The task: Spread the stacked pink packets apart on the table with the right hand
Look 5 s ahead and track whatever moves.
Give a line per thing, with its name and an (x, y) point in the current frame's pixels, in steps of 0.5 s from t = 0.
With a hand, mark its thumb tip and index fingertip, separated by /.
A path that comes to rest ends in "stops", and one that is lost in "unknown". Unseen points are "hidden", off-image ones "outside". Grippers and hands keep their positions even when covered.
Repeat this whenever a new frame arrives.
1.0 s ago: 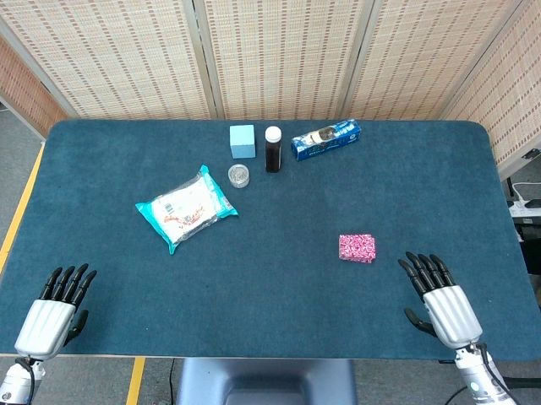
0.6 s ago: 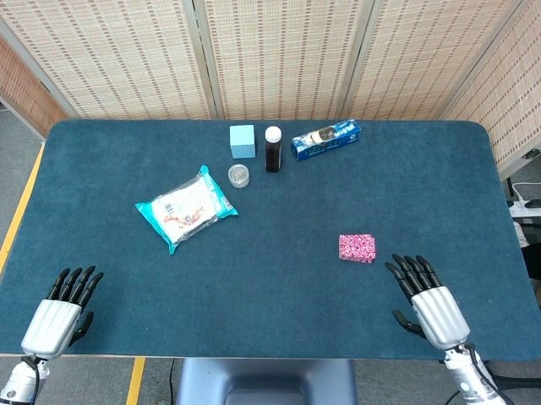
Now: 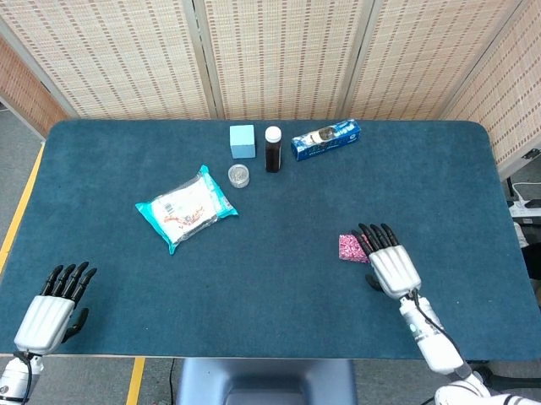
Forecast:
pink patterned packet: (357, 247) (357, 247) (357, 247) (357, 247) (357, 247) (357, 247) (355, 246) (336, 251) (307, 262) stops
right robot hand: (367, 276)/(353, 230) (359, 263)/(344, 223) (358, 261)/(346, 227) (357, 261)/(347, 229) (357, 260)/(347, 230) (357, 260)/(348, 229) (355, 259)/(346, 228) (338, 264)/(326, 234) (310, 274)/(292, 244) (320, 272)/(300, 236) (351, 265)/(336, 227)

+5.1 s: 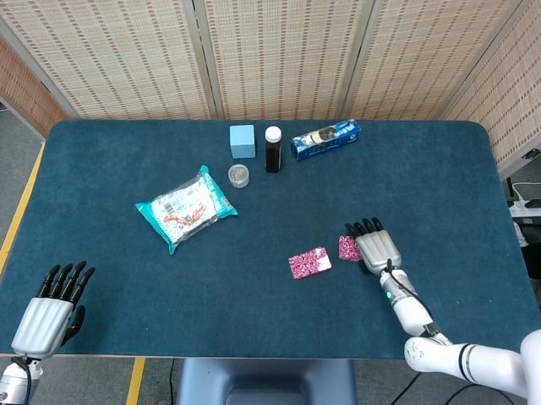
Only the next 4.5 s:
pink patterned packet: (357, 249) (357, 249) (357, 250) (356, 250) (355, 248) (352, 251) (343, 276) (341, 298) stops
right robot hand: (359, 262)/(346, 224) (359, 262)/(348, 231) (358, 262)/(348, 235) (357, 262)/(347, 235) (356, 261)/(345, 233) (353, 264)/(341, 235) (346, 289)/(330, 262) (345, 311)/(324, 284) (360, 307)/(340, 272) (380, 300)/(366, 258)

